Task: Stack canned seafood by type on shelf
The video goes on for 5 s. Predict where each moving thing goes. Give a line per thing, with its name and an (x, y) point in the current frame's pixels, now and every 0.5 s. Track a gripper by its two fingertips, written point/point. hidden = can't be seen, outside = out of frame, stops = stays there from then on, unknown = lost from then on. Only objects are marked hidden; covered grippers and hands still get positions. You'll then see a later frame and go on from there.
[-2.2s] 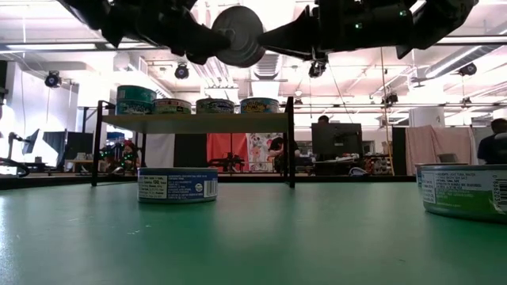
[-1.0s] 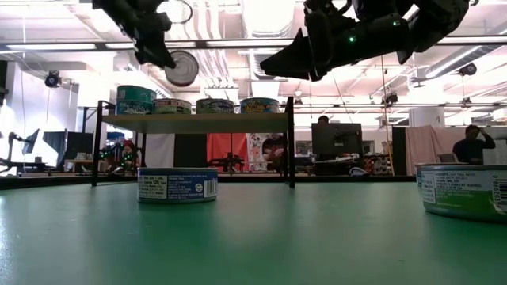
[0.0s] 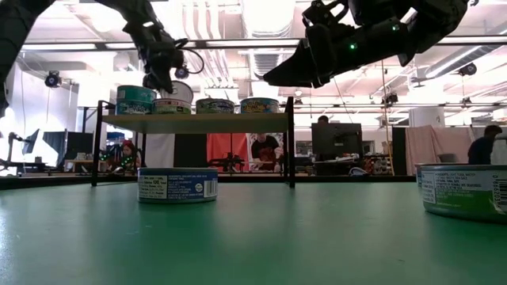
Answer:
robot's left gripper: (169, 97)/(170, 92) (167, 105)/(168, 101) (166, 107)/(168, 102) (166, 109)/(167, 105) (166, 110)/(168, 105) (166, 110)/(168, 104) (166, 111)/(168, 104) (167, 110)/(168, 105) (167, 107)/(169, 101) (165, 108)/(167, 101) (160, 112)/(164, 104)

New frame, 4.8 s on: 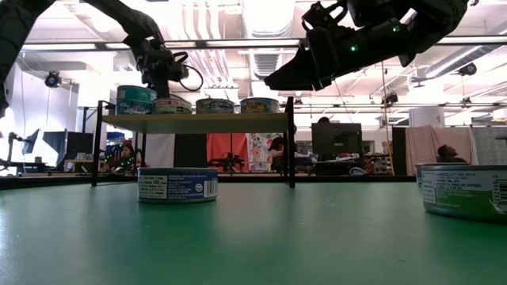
robot's left gripper: (165, 109)/(168, 100) (156, 114)/(160, 107) (171, 101)/(174, 97) (204, 75)/(204, 74) (198, 60)/(198, 60) (189, 66)/(189, 66) (195, 45)/(195, 45) (217, 52)/(217, 52) (233, 41)/(233, 41) (207, 62)/(207, 62) (175, 78)/(175, 78)
robot's right gripper: (265, 84)/(269, 88) (265, 84)/(269, 88) (265, 83)/(269, 88) (265, 84)/(269, 88) (265, 84)/(270, 89) (269, 85)/(272, 93) (292, 87)/(292, 92) (383, 74)/(383, 74) (463, 90)/(463, 90) outside outside

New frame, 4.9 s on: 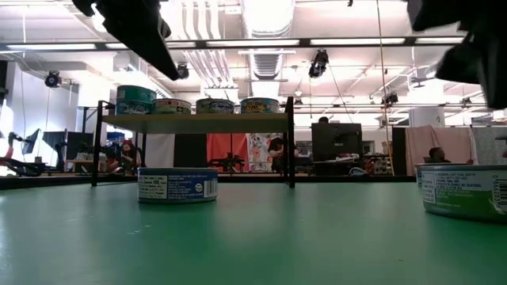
green Bumble Bee tuna can: (477, 193) (477, 193) (473, 193) (435, 191) (375, 185) (375, 185) (375, 185) (374, 186) (369, 186) (363, 186) (357, 186)
robot's left gripper: (177, 77)/(177, 77) (153, 63)/(153, 63) (140, 45)/(140, 45) (126, 41)/(126, 41) (122, 23)/(122, 23) (170, 14)/(170, 14) (235, 50)/(235, 50) (311, 114)/(311, 114) (347, 149)/(347, 149) (340, 160)/(340, 160) (333, 153)/(333, 153)
robot's right gripper: outside outside (478, 158)/(477, 158) (405, 171)/(405, 172) (359, 156)/(359, 156) (376, 135)/(376, 135) (390, 165)/(390, 165) (391, 163)/(391, 163) (394, 167)/(394, 167) (393, 159)/(393, 159) (390, 188)/(390, 188)

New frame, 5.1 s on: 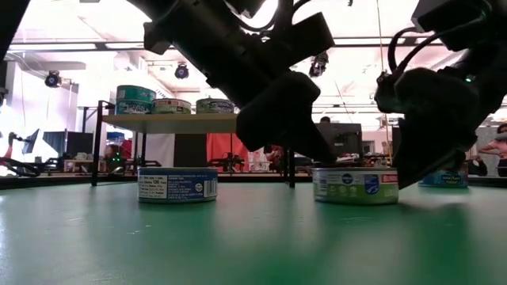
green Bumble Bee tuna can: (356, 186) (344, 186) (340, 186) (339, 187) (341, 187) (340, 186) (337, 186) (332, 187) stops
robot's left gripper: (332, 157)/(332, 157) (314, 170)/(314, 170) (305, 181)/(305, 181) (302, 183)/(302, 183) (303, 190)/(303, 190) (299, 191)/(299, 191) (298, 190)/(298, 190) (300, 180)/(300, 180) (306, 156)/(306, 156) (292, 160)/(292, 160) (286, 172)/(286, 172)
robot's right gripper: (389, 190)/(389, 190) (402, 170)/(402, 170) (387, 160)/(390, 167) (378, 154)/(387, 178) (367, 165)/(377, 194) (353, 165)/(363, 199) (350, 155)/(358, 189) (350, 159)/(354, 182) (350, 162)/(356, 187) (351, 158)/(360, 194) (352, 156)/(362, 197)

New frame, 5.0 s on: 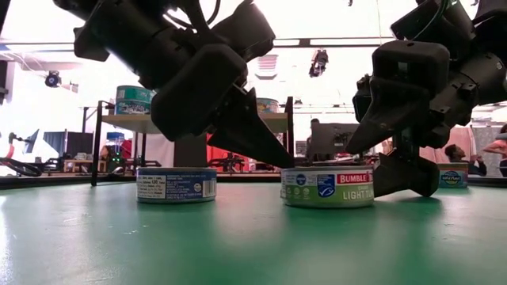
green Bumble Bee tuna can: (328, 187) (325, 183) (323, 178) (319, 172) (322, 147) (311, 105) (275, 81) (239, 57) (208, 31) (194, 24) (190, 28)
robot's left gripper: (286, 172)/(286, 172) (282, 176)/(282, 176) (283, 175)/(283, 175) (290, 167)/(290, 167) (288, 125)/(288, 125) (222, 50)/(222, 50) (183, 27)/(183, 27) (192, 24)/(189, 34) outside/(166, 23) (186, 8)/(177, 38) (184, 15)/(180, 29)
robot's right gripper: (352, 156)/(362, 197) (349, 153)/(358, 194) (336, 147)/(344, 182) (336, 158)/(339, 172) (352, 141)/(352, 155) (317, 95)/(319, 108) (277, 76)/(278, 89) (245, 51)/(246, 69) (225, 33)/(225, 51) (212, 28)/(213, 47) (211, 26)/(211, 54)

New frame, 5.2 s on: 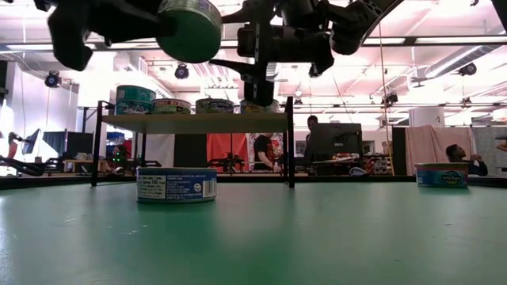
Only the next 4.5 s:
green Bumble Bee tuna can: (189, 28) (164, 0) (147, 1) (150, 1) (152, 2) (153, 4) (167, 12) (184, 23) (195, 36) (185, 54)
robot's left gripper: (179, 13)/(176, 26) outside outside outside outside outside (148, 10)/(149, 16) (137, 29)/(146, 34) (127, 3)/(136, 5) outside
robot's right gripper: (211, 23)/(211, 58) outside/(221, 33) outside outside outside outside (195, 0)/outside (207, 22)/(208, 14) (204, 36)/(205, 29) (193, 59)/(193, 49)

